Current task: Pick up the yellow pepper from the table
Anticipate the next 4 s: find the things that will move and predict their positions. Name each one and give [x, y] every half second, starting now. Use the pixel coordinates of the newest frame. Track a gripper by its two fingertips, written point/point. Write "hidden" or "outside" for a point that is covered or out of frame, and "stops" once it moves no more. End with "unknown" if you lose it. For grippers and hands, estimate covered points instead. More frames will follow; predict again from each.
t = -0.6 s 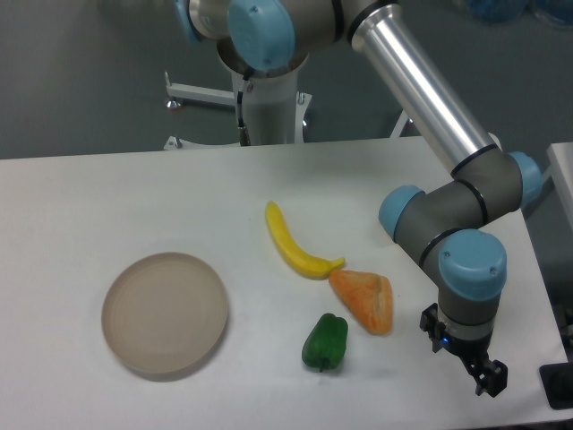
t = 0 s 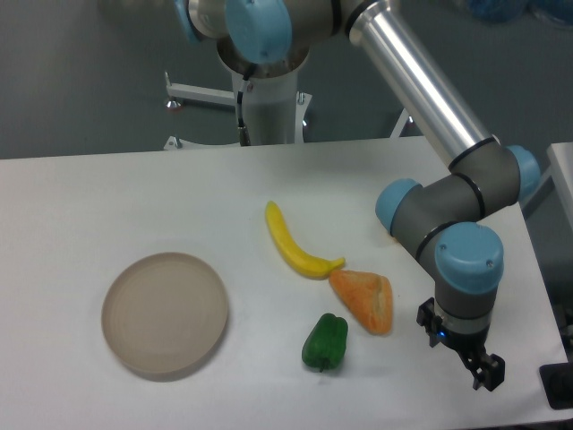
gripper: [480, 384]/[438, 345] [466, 349]/[425, 312] [456, 294]/[416, 258] [453, 251]/[415, 218] [447, 228]/[415, 194] [437, 225]/[406, 192] [430, 225]/[400, 193] [427, 223]/[403, 198] [432, 217]/[417, 202]

